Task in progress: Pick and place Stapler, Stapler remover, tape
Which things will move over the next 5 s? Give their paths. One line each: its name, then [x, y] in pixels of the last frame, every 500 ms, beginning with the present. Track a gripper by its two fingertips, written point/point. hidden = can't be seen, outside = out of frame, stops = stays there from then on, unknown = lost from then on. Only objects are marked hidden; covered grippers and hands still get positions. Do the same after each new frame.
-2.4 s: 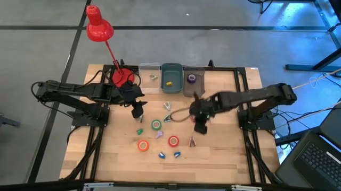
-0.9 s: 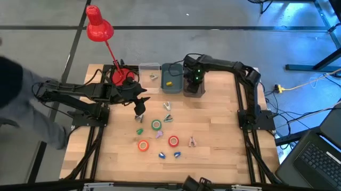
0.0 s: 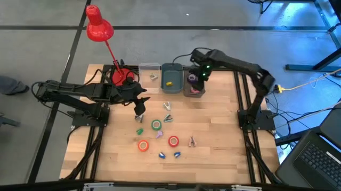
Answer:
robot's left gripper: [147, 91]/[150, 97] [147, 95]/[150, 101] [146, 95]/[149, 101] [128, 97]/[134, 100] [132, 107]/[138, 107] [135, 109]/[142, 109] [135, 108]/[142, 109] [139, 108]/[141, 108] [163, 88]/[164, 88] [172, 62]/[173, 63] [172, 73]/[172, 74]
robot's right gripper: [196, 89]/[198, 84] [204, 108]/[206, 103] [190, 119]/[191, 114] [190, 118]/[191, 113] [190, 118]/[191, 113] [193, 121]/[194, 116] stops

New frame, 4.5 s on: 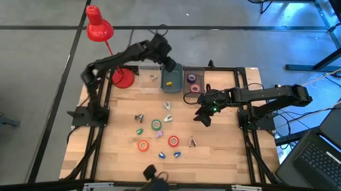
robot's left gripper: [172, 62]/[173, 63] [172, 73]/[172, 74] [171, 79]/[172, 80] [169, 75]/[173, 81] [168, 74]/[173, 82] [146, 99]/[153, 107] [131, 114]/[139, 118] [131, 110]/[138, 114] [132, 109]/[138, 114] [132, 114]/[138, 120] [134, 112]/[139, 118]

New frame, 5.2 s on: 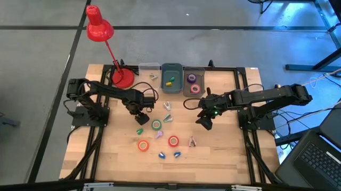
robot's left gripper: [134, 113]/[139, 119] [135, 117]/[136, 119] [141, 114]/[141, 115] [147, 76]/[148, 76] [148, 75]/[149, 76] [148, 80]/[148, 81] [142, 79]/[147, 83] [150, 80]/[155, 85] [154, 116]/[155, 124] [144, 133]/[146, 140] [144, 133]/[146, 140]
robot's right gripper: [196, 122]/[198, 117] [196, 122]/[198, 117] [196, 122]/[198, 117] [196, 122]/[198, 116] [196, 122]/[198, 116] [196, 122]/[198, 116] [196, 122]/[198, 116] [196, 122]/[198, 116] [194, 122]/[196, 116] [184, 136]/[185, 130] [178, 139]/[180, 133]

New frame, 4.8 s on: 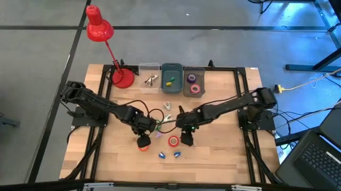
red tape roll: [173, 141] [173, 141] [173, 141] [181, 123] [191, 101] [194, 86] [192, 82] stops
robot's left gripper: [144, 133]/[146, 140] [145, 132]/[147, 140] [145, 131]/[148, 139] [145, 131]/[148, 138] [146, 129]/[149, 136] [148, 124]/[151, 131] [148, 123]/[152, 130] [148, 123]/[152, 129] [148, 123]/[151, 130] [143, 125]/[148, 131] [137, 126]/[141, 133]
robot's right gripper: [181, 138]/[182, 131] [177, 141]/[178, 134] [175, 140]/[178, 134] [181, 135]/[181, 135] [199, 103]/[199, 102] [197, 80]/[198, 80] [192, 78]/[192, 77] [192, 80]/[192, 79] [190, 79]/[195, 73] [200, 81]/[205, 74] [204, 92]/[210, 86]

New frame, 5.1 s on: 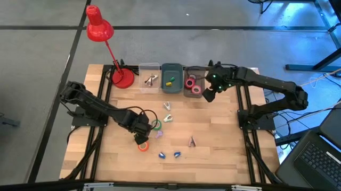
robot's left gripper: [136, 126]/[141, 133] [139, 126]/[143, 133] [139, 129]/[141, 135] [144, 124]/[144, 125] [166, 72]/[167, 74] [171, 73]/[172, 74] [167, 79]/[168, 80] [168, 71]/[173, 77] [166, 81]/[171, 88] [162, 106]/[170, 110] [164, 110]/[169, 117]

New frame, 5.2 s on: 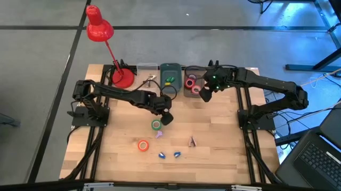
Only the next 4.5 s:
robot's left gripper: [164, 110]/[169, 117] [164, 112]/[169, 119] [166, 113]/[170, 118] [170, 117]/[170, 117] [170, 114]/[170, 114] [159, 85]/[159, 85] [140, 70]/[141, 70] [143, 74]/[144, 75] [140, 71]/[145, 73] [141, 102]/[145, 106]

